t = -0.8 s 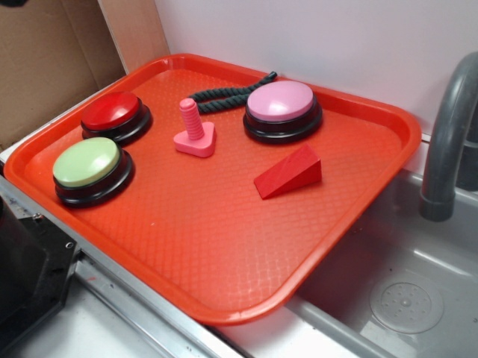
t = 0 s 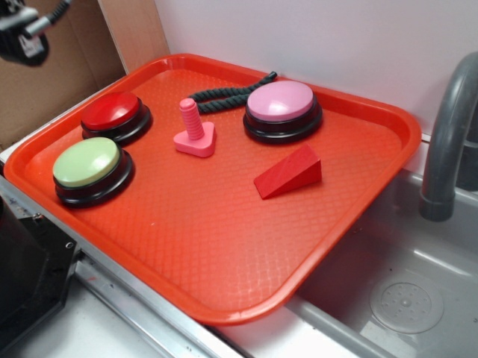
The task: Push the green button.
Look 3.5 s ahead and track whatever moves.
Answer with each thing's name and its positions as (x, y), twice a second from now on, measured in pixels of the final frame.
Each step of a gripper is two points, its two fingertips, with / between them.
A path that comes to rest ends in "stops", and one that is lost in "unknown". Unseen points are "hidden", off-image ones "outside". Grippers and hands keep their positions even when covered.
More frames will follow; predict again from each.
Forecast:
robot's right gripper: outside/(38, 65) (36, 109)/(76, 124) (60, 149)/(99, 167) (61, 153)/(99, 170) (29, 126)/(68, 143) (8, 115)/(50, 130) (24, 103)/(65, 118) (24, 96)/(66, 111)

